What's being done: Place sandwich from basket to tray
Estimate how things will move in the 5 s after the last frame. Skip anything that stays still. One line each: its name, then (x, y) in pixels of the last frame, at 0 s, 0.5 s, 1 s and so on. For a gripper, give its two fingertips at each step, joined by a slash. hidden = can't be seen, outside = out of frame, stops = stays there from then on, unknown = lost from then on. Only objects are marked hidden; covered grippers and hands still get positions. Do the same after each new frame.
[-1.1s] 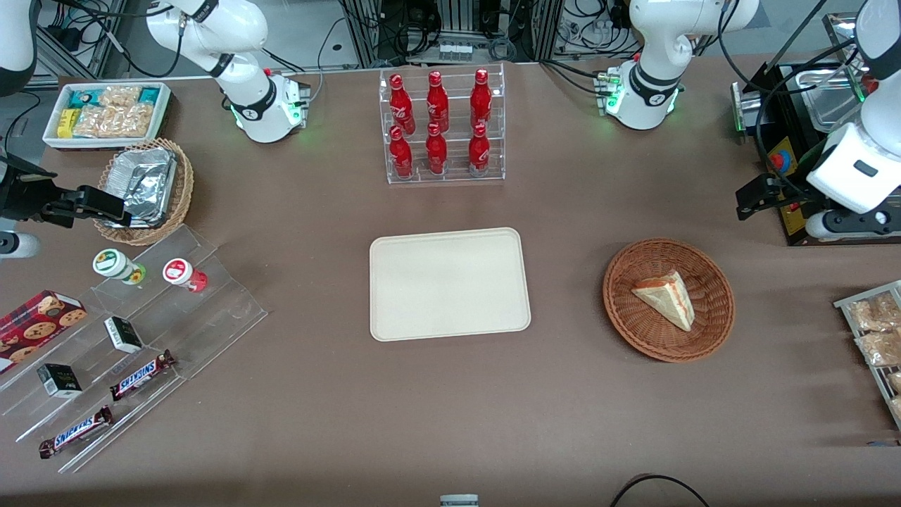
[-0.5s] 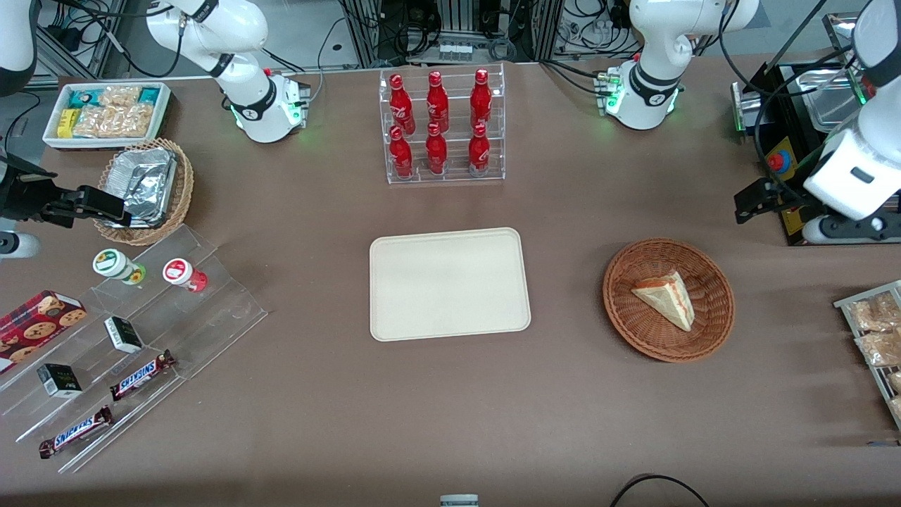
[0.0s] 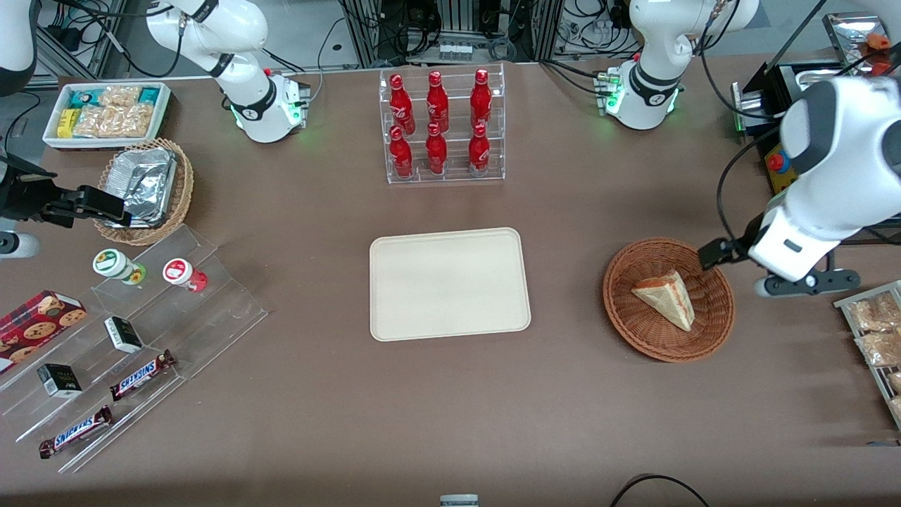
triangular sandwich: (667, 299) (667, 299) (667, 299) (667, 299) (667, 299) (669, 300) (663, 304) (603, 298) (543, 292) (489, 287) (473, 285)
gripper: (706, 265)/(755, 260) (679, 295)/(716, 277) (665, 297)/(697, 276) (658, 295)/(689, 275) (655, 298)/(685, 278) (661, 295)/(674, 286) (671, 296)/(678, 292) (610, 286)/(617, 284) (526, 270)/(533, 269) (483, 268)/(489, 268) (462, 274)/(468, 274)

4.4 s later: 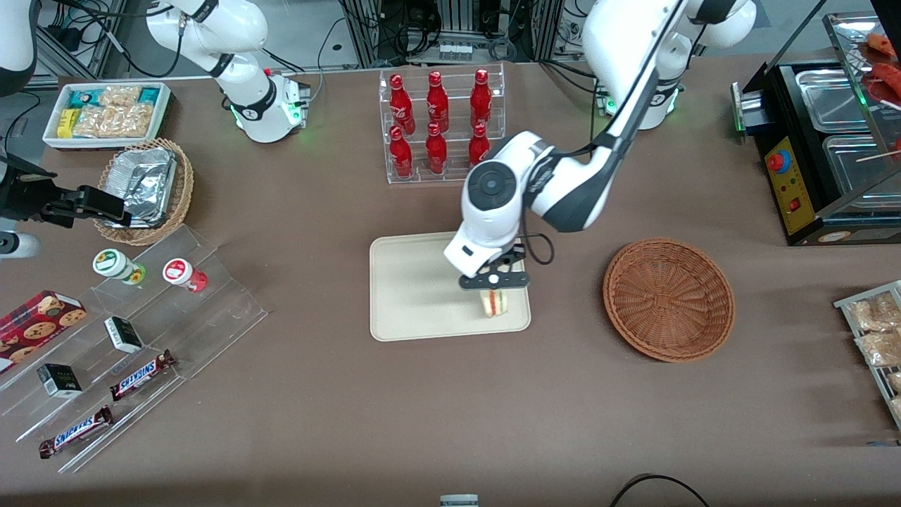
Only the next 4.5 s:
triangular sandwich: (491, 287) (475, 285) (459, 283) stops
gripper: (488, 268)/(494, 267) (464, 273)/(470, 273) (456, 269)/(462, 269) (453, 265)/(459, 266) (440, 267)/(470, 268) (492, 255)/(537, 249) (605, 245)/(658, 236) (703, 222)/(760, 219) (734, 202)/(791, 202) (744, 205)/(803, 205)

